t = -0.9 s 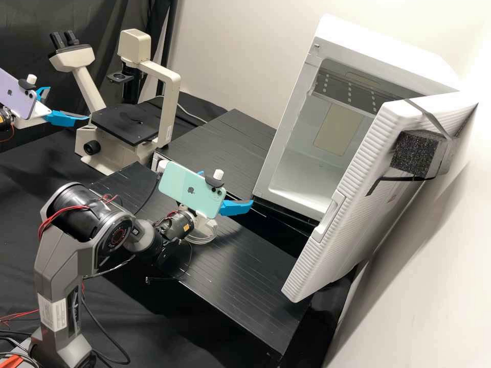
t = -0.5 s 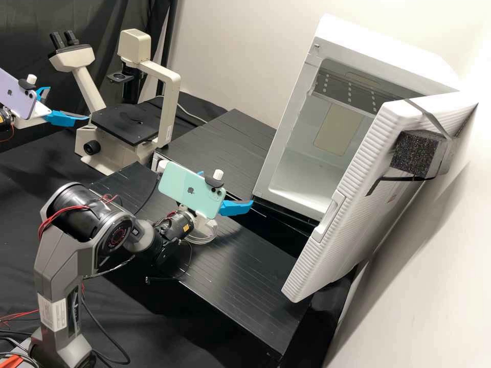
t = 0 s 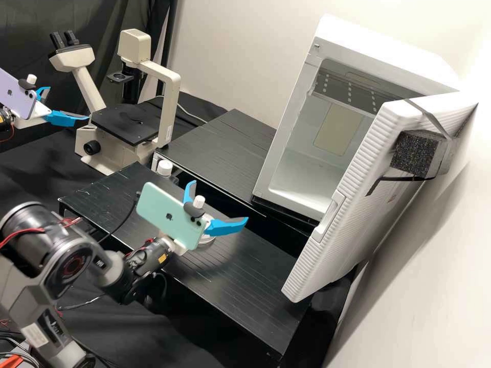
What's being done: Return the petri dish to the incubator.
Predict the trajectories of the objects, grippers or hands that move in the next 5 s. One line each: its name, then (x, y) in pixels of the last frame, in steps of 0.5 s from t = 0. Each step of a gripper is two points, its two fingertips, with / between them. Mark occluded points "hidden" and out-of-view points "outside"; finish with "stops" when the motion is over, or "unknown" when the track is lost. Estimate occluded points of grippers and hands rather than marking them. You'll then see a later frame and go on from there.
clear petri dish: (198, 228) (198, 228) (198, 228) (198, 227) (196, 224) (195, 222) (206, 224) (254, 228) (294, 202) (324, 190) (326, 193)
robot's right gripper: (245, 221)/(194, 185) (229, 244)/(178, 206) (221, 243)/(171, 208) (212, 234)/(177, 212) (212, 234)/(176, 212) (212, 234)/(176, 212) (221, 237)/(185, 214) (273, 242)/(241, 212) (316, 211)/(283, 184) (343, 202)/(310, 176) (344, 203)/(312, 179)

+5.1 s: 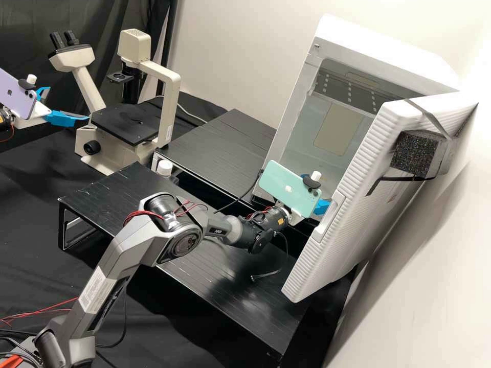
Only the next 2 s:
robot's right gripper: (341, 201)/(309, 178) (338, 203)/(307, 180) (347, 210)/(302, 177) (344, 213)/(299, 179) (329, 223)/(283, 185)

